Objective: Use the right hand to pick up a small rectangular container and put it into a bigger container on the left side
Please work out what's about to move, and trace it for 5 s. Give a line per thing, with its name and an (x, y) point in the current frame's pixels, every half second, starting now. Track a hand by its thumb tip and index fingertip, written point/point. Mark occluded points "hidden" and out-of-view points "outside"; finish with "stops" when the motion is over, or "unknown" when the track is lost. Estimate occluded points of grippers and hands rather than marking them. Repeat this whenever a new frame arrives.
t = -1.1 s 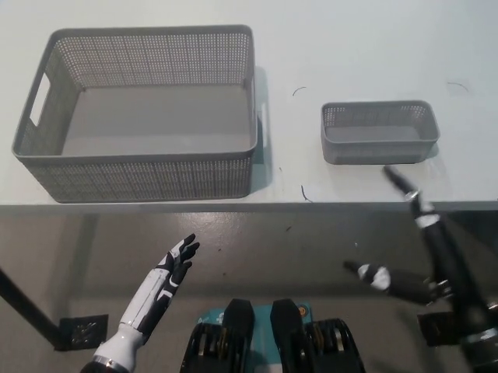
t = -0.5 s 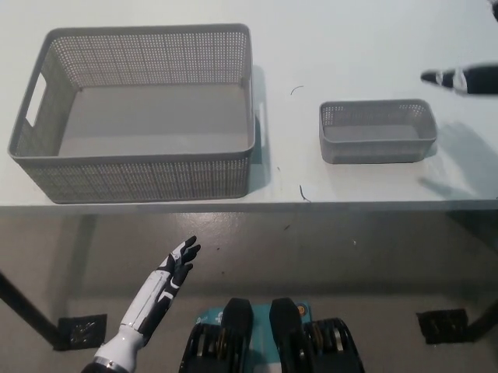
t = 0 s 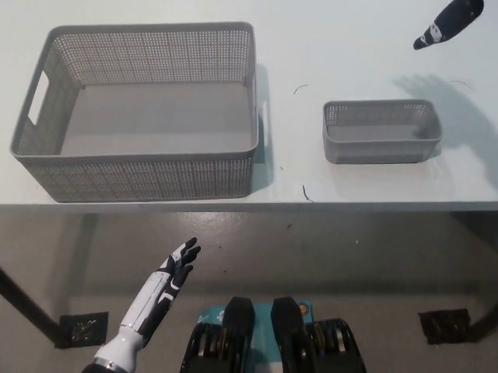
small gray rectangular basket: (380, 132) (380, 132) (380, 132) (380, 132) (380, 132) (379, 133) (375, 125) hidden hidden hidden (101, 25)
left robot hand: (192, 267)/(196, 239) (191, 268)/(195, 240) (193, 279)/(198, 252) (195, 279)/(200, 252) (196, 278)/(201, 251) (198, 278)/(203, 252) (198, 279)/(204, 252) (199, 276)/(205, 250) (199, 273)/(205, 247) (200, 272)/(206, 245) (200, 269)/(208, 242)
right robot hand: (415, 47)/(409, 0) (412, 53)/(381, 0) (383, 104)/(352, 47) (381, 135)/(358, 82) (380, 150)/(362, 94) (373, 161)/(359, 104) (359, 147)/(361, 98) outside outside outside (79, 27)/(98, 0)

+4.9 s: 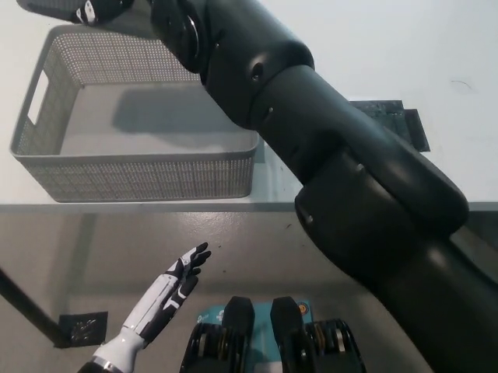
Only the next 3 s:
small gray rectangular basket: (93, 3) (132, 115) stops
left robot hand: (200, 270)/(207, 243) (202, 269)/(213, 235) stops
right robot hand: (75, 19)/(97, 0) (97, 58)/(101, 0) (114, 40)/(132, 0) outside (294, 176)/(313, 85) (306, 326)/(338, 239) (308, 306)/(340, 230)

